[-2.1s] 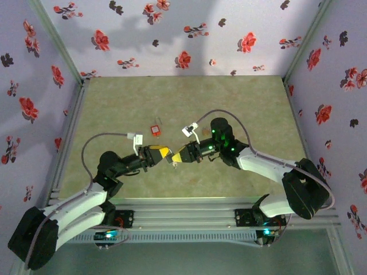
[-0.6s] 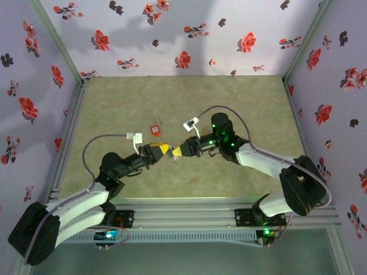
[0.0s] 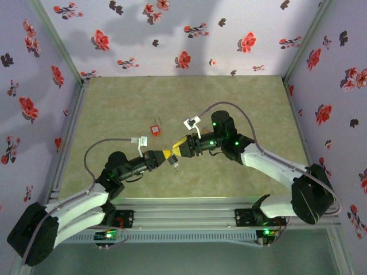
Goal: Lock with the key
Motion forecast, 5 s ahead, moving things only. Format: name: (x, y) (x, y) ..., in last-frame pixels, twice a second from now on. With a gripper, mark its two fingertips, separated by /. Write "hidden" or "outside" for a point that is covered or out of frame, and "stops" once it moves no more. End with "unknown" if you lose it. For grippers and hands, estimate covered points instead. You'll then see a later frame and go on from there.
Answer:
small black padlock: (172, 159) (170, 156) (172, 155) (173, 153) stops
silver keys on a ring: (177, 166) (175, 164) (177, 162) (178, 160) stops
robot's left gripper: (170, 152)/(170, 152) (167, 150)/(168, 149) (170, 148)/(170, 148) (171, 145)/(172, 145) stops
robot's right gripper: (174, 151)/(174, 148) (179, 149)/(187, 141) (188, 145)/(196, 146) (183, 153)/(187, 155) (181, 154)/(184, 155) (180, 156)/(183, 157) (179, 157)/(180, 157) stops

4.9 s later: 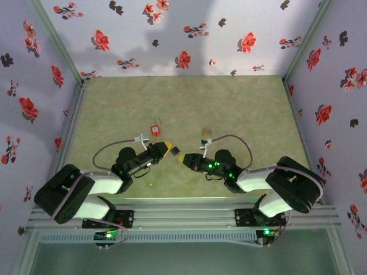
small black padlock: (174, 151) (174, 150) (174, 147) (179, 144) (186, 144) (192, 145) (198, 145) stops
silver keys on a ring: (178, 158) (180, 159) (186, 159) (205, 153) (216, 148) (219, 148) (221, 149) (219, 152) stops
robot's left gripper: (171, 144)/(171, 143) (171, 144)/(171, 144) (169, 141)/(169, 140) (177, 139)/(177, 138) (185, 138)/(185, 137) (194, 141)/(194, 141) (197, 140)/(198, 140) (198, 139)/(199, 139) (199, 139)/(199, 138) (197, 140)/(199, 139) (195, 141)/(199, 139)
robot's right gripper: (180, 158)/(180, 158) (181, 160)/(181, 160) (186, 163)/(186, 163) (209, 154)/(209, 154) (221, 150)/(221, 150) (223, 150)/(223, 150) (223, 153)/(223, 153) (222, 156)/(222, 156) stops

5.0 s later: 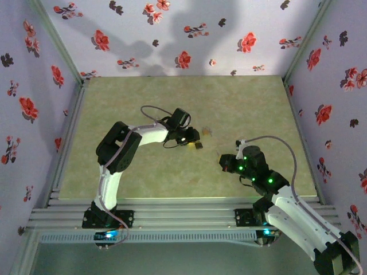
silver keys on a ring: (218, 155) (214, 150) (210, 146) (208, 145) (207, 147) stops
robot's left gripper: (195, 141)/(199, 139) (187, 134)/(198, 130) (164, 125)/(183, 122) (135, 136)/(154, 131) (130, 140)/(149, 134) (129, 140)/(147, 134) (128, 140)/(147, 134) (127, 141)/(146, 135) (122, 142)/(140, 134) (112, 143)/(129, 134) (108, 146)/(126, 135)
robot's right gripper: (220, 157)/(220, 157) (219, 159)/(219, 159) (215, 151)/(215, 151) (207, 144)/(207, 144) (207, 144)/(207, 144) (206, 144)/(206, 144) (204, 144)/(209, 145) (199, 135)/(213, 137) (178, 130)/(197, 127) (161, 130)/(180, 126) (151, 131)/(167, 126)

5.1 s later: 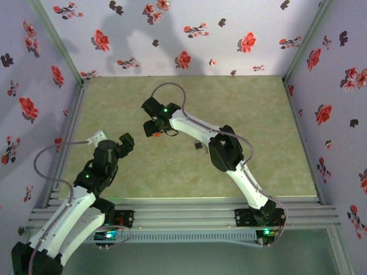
red padlock with long shackle: (156, 128) (156, 128) hidden hidden hidden hidden hidden (162, 144) (164, 147) stops
robot's left gripper: (108, 146)/(126, 135) (108, 146)/(125, 135) (108, 146)/(125, 136) (108, 147)/(125, 136) (107, 147)/(125, 136) (107, 147)/(125, 136) (112, 146)/(129, 136) (131, 137)/(143, 130) (150, 135)/(156, 128) (160, 135)/(163, 128) (165, 136)/(167, 130)
robot's right gripper: (151, 132)/(166, 127) (150, 135)/(164, 130) (152, 136)/(162, 131) (152, 135)/(160, 132) (153, 135)/(159, 132) (158, 139)/(164, 136) (159, 143)/(165, 140) (166, 155)/(171, 151) (170, 158)/(175, 155) stops

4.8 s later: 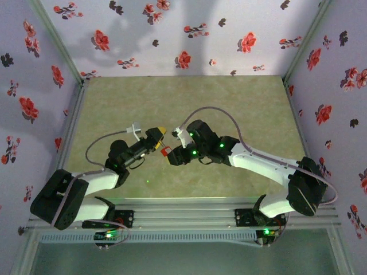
robot's left gripper: (164, 136)/(166, 129) (165, 136)/(166, 130) (165, 136)/(167, 131) (166, 136)/(167, 132) (166, 135)/(167, 133) (167, 136)/(167, 134) stops
robot's right gripper: (168, 158)/(172, 155) (168, 158)/(172, 155) (168, 158)/(172, 155) (169, 156)/(174, 153) (169, 156)/(174, 153) (170, 156)/(175, 153) (173, 157)/(178, 153) stops

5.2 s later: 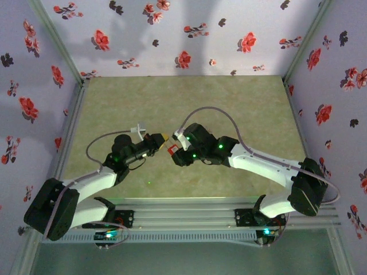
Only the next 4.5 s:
red padlock with long shackle: (172, 148) (172, 147) (173, 146) (173, 145) (174, 144) (175, 142) (175, 141) (178, 139) (181, 136) (182, 134)
robot's left gripper: (168, 137)/(168, 136) (168, 137)/(168, 136) (168, 135)/(168, 135) (169, 135)/(169, 135) (170, 133)/(170, 133) (171, 131)/(171, 131) (172, 131)/(173, 131) (177, 132)/(178, 131) (174, 136)/(180, 132) (173, 140)/(180, 135)
robot's right gripper: (175, 157)/(180, 152) (175, 156)/(180, 151) (175, 153)/(181, 149) (174, 152)/(180, 148) (175, 150)/(181, 146) (175, 148)/(181, 145) (176, 148)/(182, 144) (179, 146)/(185, 143) (181, 144)/(187, 140) (182, 141)/(189, 137)

